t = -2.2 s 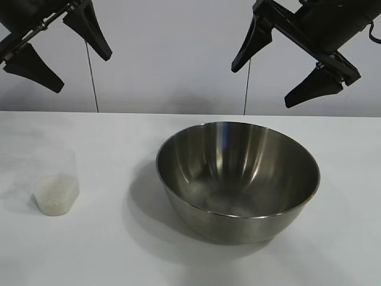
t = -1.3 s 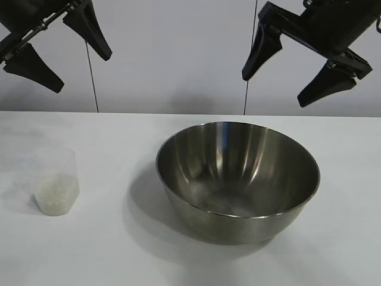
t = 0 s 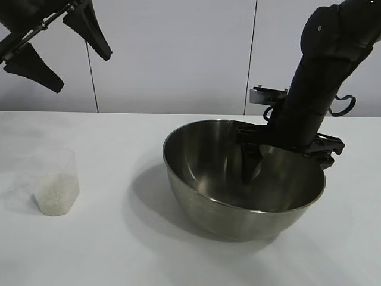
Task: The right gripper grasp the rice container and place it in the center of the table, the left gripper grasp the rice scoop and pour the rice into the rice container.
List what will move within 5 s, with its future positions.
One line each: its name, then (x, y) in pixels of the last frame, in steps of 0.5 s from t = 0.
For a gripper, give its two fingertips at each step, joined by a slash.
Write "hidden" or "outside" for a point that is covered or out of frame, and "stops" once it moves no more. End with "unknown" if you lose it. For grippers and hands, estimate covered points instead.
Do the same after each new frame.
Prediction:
stainless steel bowl: (243, 179) (223, 178) (208, 165) (220, 144) (274, 138) (208, 159) (179, 187) stops
right gripper: (246, 182)/(318, 185) (266, 183)/(278, 183) (260, 175)/(271, 175) (271, 158)/(281, 158) (321, 150)/(333, 150) (260, 163)/(273, 164) (235, 187)/(247, 185) (263, 145)/(294, 143) (291, 103)/(341, 101) (318, 78)/(380, 76) outside

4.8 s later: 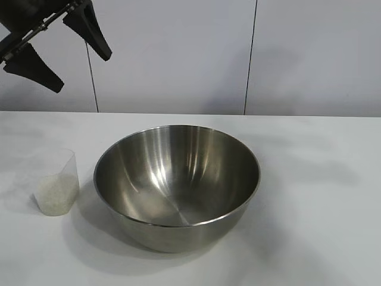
left gripper: (108, 58)/(60, 91) (108, 58)/(60, 91) (109, 58)/(61, 90) (109, 57)/(61, 89) (109, 57)/(61, 89) outside outside (5, 7)/(33, 30) outside outside outside

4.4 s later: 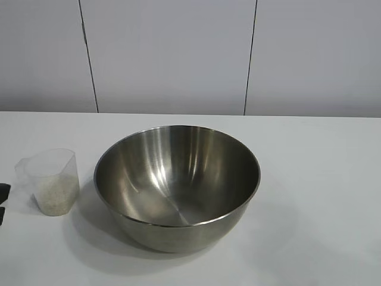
clear plastic rice scoop: (53, 182) (56, 180) (58, 179) (61, 178) (64, 172) (59, 167) (57, 149) (61, 113) (64, 78) (103, 83) (164, 116)
left gripper: outside outside outside (6, 154)/(43, 169) (19, 147)/(47, 156) (30, 147)/(40, 150) (33, 130)/(37, 133) (37, 91)/(41, 95) (41, 51)/(45, 56) (92, 51)/(96, 55) (173, 77)/(176, 80)

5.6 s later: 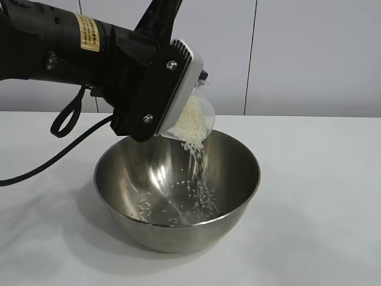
clear plastic rice scoop: (186, 116) (186, 114) (173, 111) (174, 111) (203, 106) (232, 102) (205, 48) (80, 68) (64, 141) (77, 174) (80, 181)
left gripper: (204, 73)/(207, 77) (211, 74)/(212, 80) (204, 89)/(202, 95) (204, 95)/(202, 101) (221, 74)/(216, 82) (237, 54)/(231, 64) (178, 12)/(180, 17) (43, 46)/(48, 51) (35, 123)/(39, 127) (52, 156)/(56, 161) (54, 163)/(59, 168)

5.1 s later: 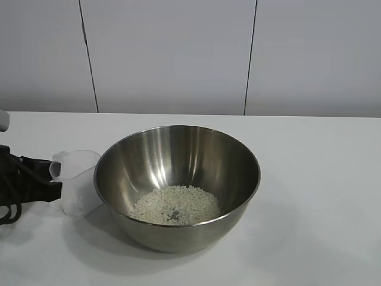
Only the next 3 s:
left gripper: (54, 164)/(59, 169) (39, 129)/(50, 145) (23, 95)/(41, 120) outside outside outside outside

